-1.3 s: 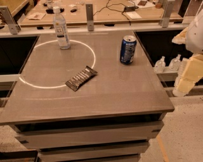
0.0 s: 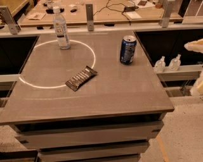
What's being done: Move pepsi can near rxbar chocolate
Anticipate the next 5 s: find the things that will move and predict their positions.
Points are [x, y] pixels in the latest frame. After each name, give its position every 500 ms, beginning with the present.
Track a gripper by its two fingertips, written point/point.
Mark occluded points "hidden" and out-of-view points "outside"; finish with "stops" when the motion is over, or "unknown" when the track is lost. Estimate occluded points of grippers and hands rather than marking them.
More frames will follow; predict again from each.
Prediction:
robot gripper: [192, 92]/[185, 46] [194, 98]/[186, 51] [191, 101]/[185, 56] [180, 98]/[181, 57] [175, 97]/[179, 58] [159, 95]/[170, 62] [147, 90]/[161, 62] [139, 82]/[158, 59] [132, 74]/[154, 55] [126, 67]/[148, 49] [119, 64]/[140, 46]

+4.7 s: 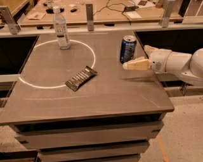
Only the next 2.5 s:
blue pepsi can: [128, 50] [127, 50] [125, 50] [111, 44] [106, 41] [106, 40]
robot gripper: [124, 66]/[146, 47] [118, 63]/[138, 45] [112, 59]/[132, 44] [101, 53]/[114, 42] [99, 51]/[109, 41] [98, 50]/[109, 40]

